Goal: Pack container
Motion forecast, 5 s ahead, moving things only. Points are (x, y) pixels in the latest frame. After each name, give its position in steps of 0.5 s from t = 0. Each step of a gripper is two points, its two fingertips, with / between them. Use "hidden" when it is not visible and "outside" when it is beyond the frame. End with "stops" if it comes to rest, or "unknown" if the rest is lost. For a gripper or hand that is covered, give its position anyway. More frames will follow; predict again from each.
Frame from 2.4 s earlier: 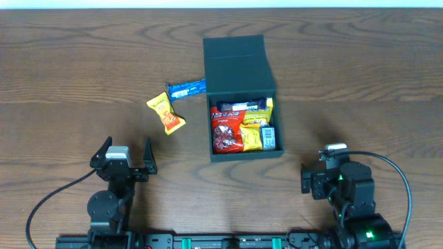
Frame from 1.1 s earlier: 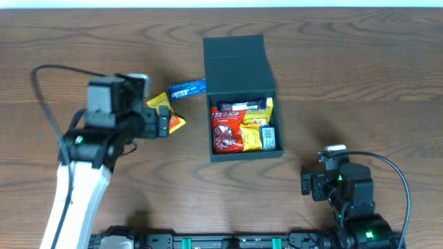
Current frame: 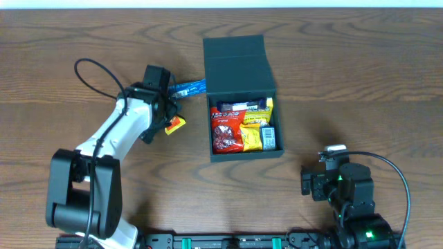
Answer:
yellow and orange snack packet: (166, 113) (166, 113) (166, 113) (171, 116) (176, 118) (189, 122) (217, 126) (222, 128) hidden (221, 128) (221, 128)
robot's left gripper: (149, 131)/(170, 110) (153, 124)/(175, 105) (154, 123)/(174, 108) (164, 118)/(175, 112) (162, 119)/(173, 115) (182, 117)/(193, 117) (213, 120)/(225, 122) (215, 124)/(224, 126) (228, 128)/(233, 129) (233, 115)/(239, 117) (182, 97)/(198, 68)

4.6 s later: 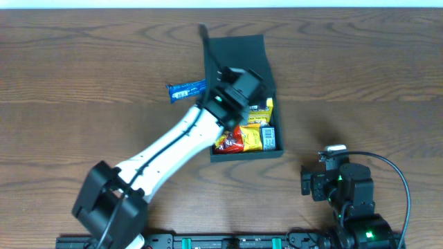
robot's left gripper: (220, 104)/(234, 106) (186, 92)/(194, 63) (188, 99)/(183, 69) (191, 91)/(185, 62) (190, 97)/(184, 69) (189, 103)/(184, 76) (193, 101)/(188, 73) (192, 94)/(190, 83) (191, 92)/(190, 85) (190, 90)/(189, 84) (188, 86)/(188, 80)

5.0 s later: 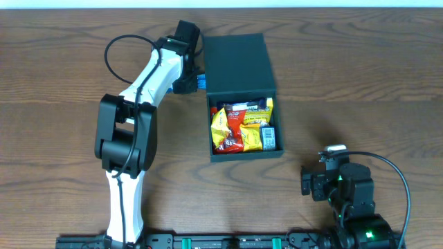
blue snack bar: (186, 83) (178, 73) (168, 66) (217, 78) (260, 102) (251, 105) (245, 105) (244, 103) stops
robot's left gripper: (188, 86)/(188, 80) (170, 75)/(169, 69) (157, 68)/(157, 61) (218, 81)/(219, 75) (248, 101)/(249, 95) (240, 96)/(241, 90) (239, 101)/(240, 77) (238, 85)/(244, 51) (133, 93)/(176, 85) (147, 119)/(182, 140) (160, 131)/(186, 158)
robot's right gripper: (303, 168)/(338, 163) (303, 168)/(338, 163) (303, 168)/(338, 163) (303, 168)/(338, 163) (303, 168)/(338, 163) (303, 168)/(338, 163) (303, 168)/(338, 163) (303, 168)/(338, 163) (303, 168)/(338, 163) (302, 156)/(337, 152) (296, 152)/(329, 150)

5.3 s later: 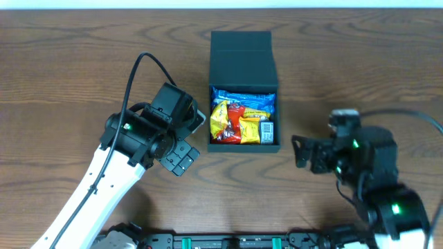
robot's right gripper: (291, 136)/(326, 134) (233, 135)/(259, 120) (245, 112)/(245, 112) (245, 109)/(245, 109) (249, 97)/(249, 97) (249, 97)/(249, 97) (254, 83)/(254, 83) (253, 84)/(253, 84) (256, 85)/(256, 85) (284, 79)/(284, 79) (290, 84)/(290, 84)

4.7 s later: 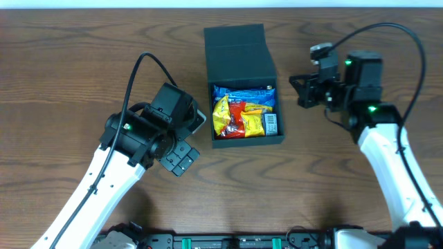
dark green box with hinged lid: (242, 87) (242, 87) (242, 87) (242, 87) (242, 87) (242, 87) (238, 83) (236, 81) (241, 100) (243, 113) (242, 117)
robot's right gripper: (292, 78)/(292, 78) (298, 76)/(298, 76) (294, 86)/(294, 86) (297, 72)/(297, 72) (275, 61)/(275, 61) (265, 66)/(265, 66) (255, 53)/(255, 53) (256, 50)/(256, 50) (260, 32)/(260, 32) (258, 20)/(258, 20) (258, 62)/(258, 62)

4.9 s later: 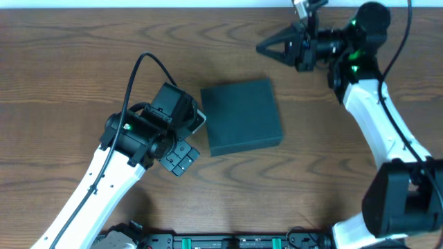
dark green box with hinged lid: (242, 117) (242, 117) (242, 117) (250, 113) (259, 109) (263, 107) (262, 107) (258, 106) (256, 105) (255, 105) (253, 99)
robot's right gripper: (259, 51)/(259, 51) (258, 88)/(258, 88) (213, 104)/(213, 104) (191, 116)/(191, 116) (209, 101)/(209, 101) (221, 87)/(221, 87) (290, 92)/(290, 92) (301, 108)/(301, 108) (297, 115)/(297, 115) (272, 143)/(272, 143) (255, 130)/(255, 130)

